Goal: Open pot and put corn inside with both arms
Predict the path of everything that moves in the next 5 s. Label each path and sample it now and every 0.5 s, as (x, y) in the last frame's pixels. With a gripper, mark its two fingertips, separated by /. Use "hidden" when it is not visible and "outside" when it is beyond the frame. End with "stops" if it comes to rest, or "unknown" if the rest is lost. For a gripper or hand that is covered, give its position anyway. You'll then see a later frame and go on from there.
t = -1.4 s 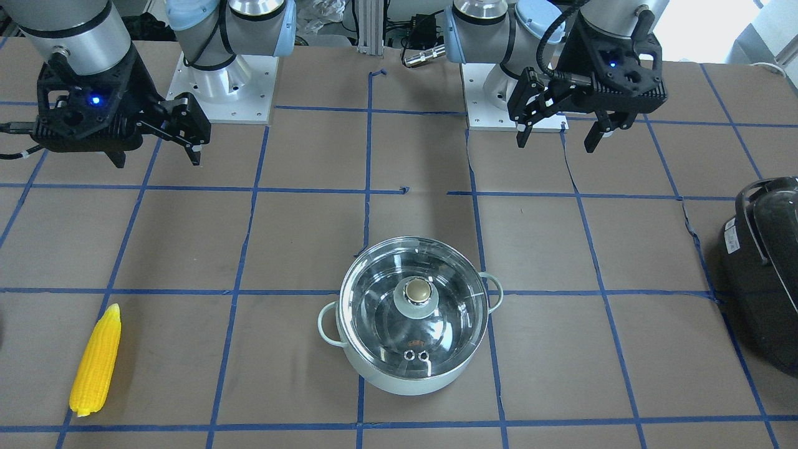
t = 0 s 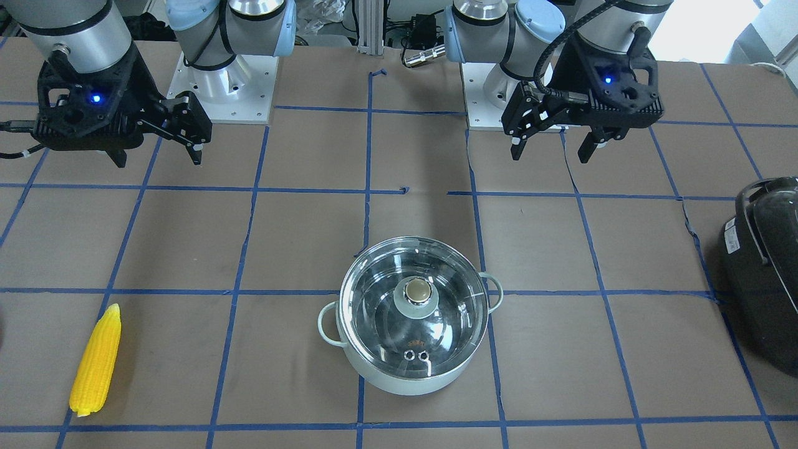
glass pot lid: (414, 304) (414, 304) (414, 304) (414, 304) (414, 304) (414, 303) (422, 301) (519, 295) (616, 289) (625, 295) (616, 303)
robot's left gripper: (574, 164)/(513, 161) (514, 235)/(451, 235) (465, 276)/(403, 278) (449, 293)/(392, 296) (446, 295)/(393, 298) (432, 295)/(403, 297) (435, 286)/(405, 287) (532, 277)/(501, 279) (645, 277)/(618, 279) (646, 296)/(623, 297) (630, 298)/(608, 298)
robot's right gripper: (197, 160)/(128, 163) (197, 161)/(128, 163) (197, 163)/(129, 165) (194, 165)/(125, 167) (195, 165)/(127, 165) (161, 182)/(95, 175) (91, 252)/(27, 245) (98, 317)/(38, 317) (103, 349)/(46, 351) (116, 359)/(63, 359) (119, 361)/(83, 361)

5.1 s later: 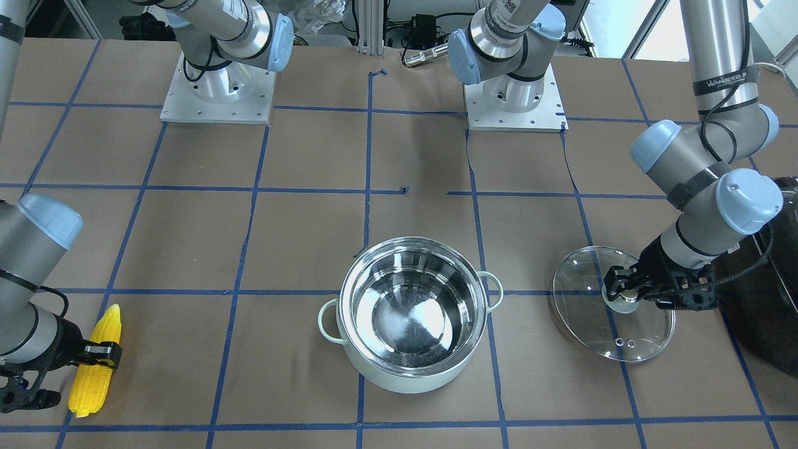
yellow corn cob: (96, 360) (184, 335) (272, 310) (349, 291) (372, 297) (396, 304) (411, 311) stops
robot's left gripper: (630, 298)/(608, 298) (631, 299)/(608, 299) (631, 299)/(609, 299) (641, 297)/(606, 297) (648, 275)/(604, 276) (621, 238)/(571, 242) (608, 177)/(554, 181) (590, 135)/(533, 137) (559, 130)/(501, 133) (547, 126)/(487, 126) (547, 125)/(487, 127)
robot's right gripper: (116, 362)/(85, 362) (97, 366)/(77, 366) (231, 321)/(208, 319) (370, 275)/(349, 273) (419, 283)/(400, 281) (424, 288)/(404, 287) (434, 286)/(390, 283) (408, 283)/(351, 280) (284, 271)/(218, 265) (183, 207)/(116, 200) (189, 181)/(125, 172)

